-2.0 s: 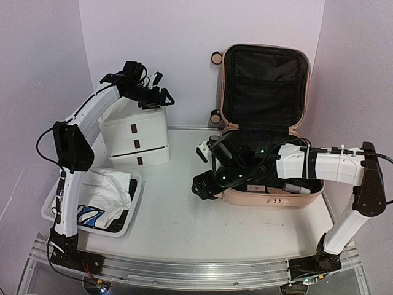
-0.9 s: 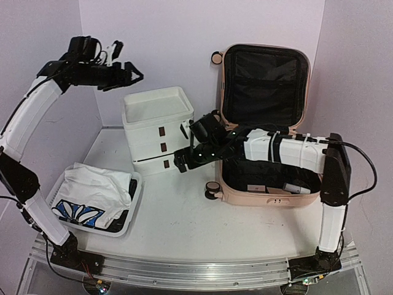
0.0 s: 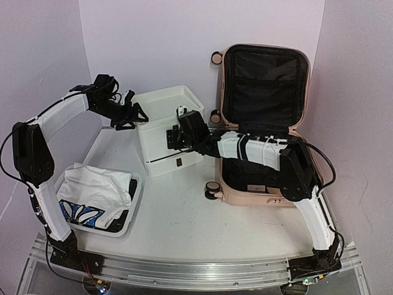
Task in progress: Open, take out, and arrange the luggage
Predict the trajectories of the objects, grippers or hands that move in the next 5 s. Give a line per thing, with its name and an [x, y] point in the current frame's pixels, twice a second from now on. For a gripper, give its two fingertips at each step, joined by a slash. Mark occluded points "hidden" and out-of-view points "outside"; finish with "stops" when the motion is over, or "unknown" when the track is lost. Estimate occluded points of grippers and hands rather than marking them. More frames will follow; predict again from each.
white top drawer: [170, 124] [169, 124] [170, 125] [174, 131] [180, 138] stops
robot's left gripper: [136, 127]/[148, 121] [136, 129]/[148, 123] [136, 129]/[149, 124] [134, 127]/[148, 123] [133, 126]/[147, 122] [124, 114]/[140, 111] [107, 110]/[128, 105] [96, 113]/[118, 107] [95, 115]/[116, 108] [97, 114]/[118, 108] [97, 113]/[118, 106]
robot's right gripper: [169, 137]/[187, 135] [173, 134]/[181, 132] [175, 136]/[176, 136] [186, 146]/[186, 146] [189, 149]/[202, 147] [245, 154]/[268, 144] [271, 178]/[294, 175] [283, 187]/[306, 186] [264, 178]/[285, 178] [286, 193]/[296, 183] [287, 192]/[292, 185]

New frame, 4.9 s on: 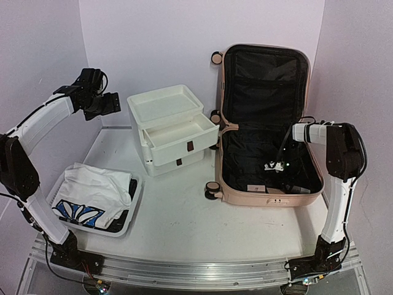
white drawer organizer: [169, 130] [169, 130] [169, 130] [169, 130] [169, 130] [169, 130] [169, 130] [169, 130] [165, 128] [160, 126] [155, 123]
white top drawer: [181, 139] [181, 139] [181, 139] [181, 139] [181, 139] [181, 139] [181, 139] [181, 138] [178, 135] [172, 131] [166, 126]
white middle drawer: [170, 140] [170, 140] [170, 140] [170, 140] [170, 140] [170, 140] [170, 140] [170, 140] [167, 138] [161, 135] [156, 132]
small white bottle with clear cap: [297, 189] [293, 185] [255, 149] [210, 117] [194, 119] [189, 130] [188, 136] [190, 137] [187, 133] [180, 127] [174, 122]
robot's left gripper: [97, 113]/[119, 106] [97, 110]/[118, 102] [100, 111]/[120, 101] [104, 114]/[123, 104] [104, 114]/[122, 104] [105, 116]/[123, 106] [112, 112]/[130, 104] [123, 114]/[138, 108] [127, 122]/[139, 116] [123, 115]/[136, 109] [117, 112]/[130, 106]
robot's right gripper: [288, 193]/[293, 185] [286, 189]/[288, 185] [250, 144]/[254, 139] [203, 100]/[206, 94] [189, 123]/[191, 117] [186, 133]/[188, 118] [197, 136]/[208, 117] [201, 147]/[218, 138] [184, 139]/[204, 135] [177, 133]/[196, 128] [189, 139]/[209, 129]

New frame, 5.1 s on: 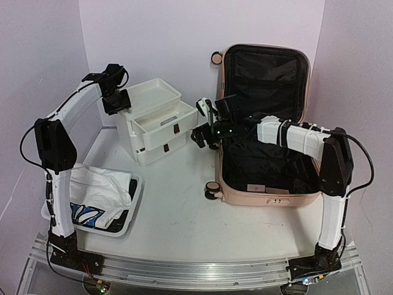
white drawer organizer: [153, 122] [155, 127] [156, 127] [158, 127] [161, 128] [170, 130] [173, 131] [169, 128] [169, 128] [171, 129] [172, 131]
white top drawer: [165, 125] [158, 134] [163, 135] [163, 129] [164, 123] [170, 124] [173, 125] [170, 122] [171, 122] [172, 123] [173, 124]
white middle drawer: [154, 131] [157, 136] [159, 138] [161, 137] [165, 137] [173, 140] [175, 141] [172, 139] [173, 140] [175, 143] [178, 148]
robot's left gripper: [117, 112]/[127, 108] [119, 111]/[123, 109] [121, 113]/[125, 112] [124, 115]/[127, 112] [133, 116]/[137, 113] [138, 118]/[142, 115] stops
robot's right gripper: [192, 138]/[211, 128] [191, 138]/[210, 128] [187, 138]/[207, 132] [179, 134]/[200, 130] [173, 124]/[194, 122] [182, 145]/[202, 137] [179, 141]/[195, 137] [174, 148]/[190, 145] [180, 144]/[184, 143] [180, 148]/[181, 148] [188, 159]/[188, 158]

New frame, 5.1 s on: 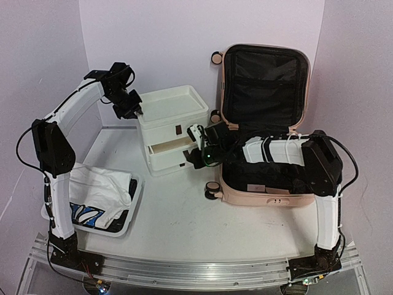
white middle drawer: [179, 150] [182, 156] stops
robot's left gripper: [137, 117]/[141, 114] [137, 117]/[141, 114] [135, 119]/[146, 111] [119, 108]/[137, 96] [108, 102]/[127, 92] [104, 115]/[119, 103] [108, 122]/[121, 110] [109, 122]/[122, 110] [110, 122]/[123, 110] [109, 124]/[122, 111] [110, 127]/[122, 114]
robot's right gripper: [188, 160]/[189, 160] [193, 170]/[194, 169] [204, 173]/[214, 165] [254, 173]/[265, 161] [255, 188]/[265, 181] [255, 182]/[266, 185] [254, 187]/[265, 190] [259, 185]/[272, 184] [266, 186]/[282, 178] [268, 195]/[283, 185] [273, 191]/[285, 182]

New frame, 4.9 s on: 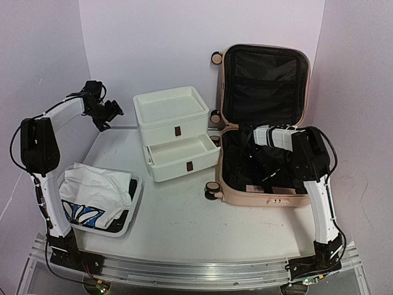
brown eyeshadow palette: [284, 191] [284, 192] [285, 192] [285, 192] [290, 190] [295, 187] [298, 186] [290, 181] [262, 165] [226, 138] [200, 140]
robot's left gripper: [110, 127]/[122, 114] [110, 129]/[122, 116] [110, 129]/[123, 117] [109, 130]/[122, 117] [109, 130]/[122, 117] [110, 134]/[123, 121] [110, 134]/[123, 121] [107, 131]/[120, 118] [105, 120]/[118, 107] [106, 112]/[121, 100] [105, 108]/[120, 97]
robot's right gripper: [272, 191]/[285, 182] [280, 181]/[291, 174] [275, 190]/[290, 181] [271, 195]/[286, 184] [277, 193]/[288, 184] [291, 183]/[302, 175] [294, 186]/[298, 183] [290, 180]/[293, 179] [265, 155]/[267, 156] [233, 131]/[235, 133] [207, 133]/[209, 136]

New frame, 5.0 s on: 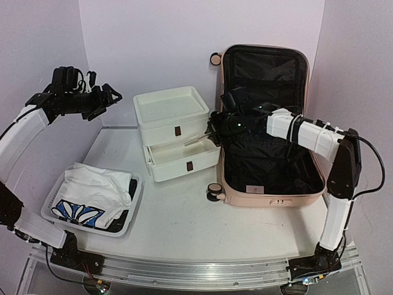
brown eyeshadow palette: [198, 140] [191, 143] [193, 146] stops
small pink box: [255, 190] [255, 190] [255, 190] [255, 190] [255, 190] [255, 190] [255, 190] [253, 189] [248, 187] [239, 185] [236, 182]
robot's left gripper: [106, 108]/[121, 97] [97, 102]/[113, 93] [92, 100]/[108, 93] [90, 103]/[105, 99] [99, 112]/[119, 107] [95, 124]/[114, 112] [98, 123]/[115, 109] [104, 125]/[120, 112] stops
robot's right gripper: [206, 134]/[208, 137] [197, 138]/[198, 141] [195, 138]/[196, 141] [195, 133]/[202, 145] [210, 123]/[230, 136] [252, 155]/[274, 153] [250, 176]/[268, 185] [253, 183]/[266, 192] [249, 187]/[255, 193] [242, 186]/[249, 192] [238, 175]/[245, 182]

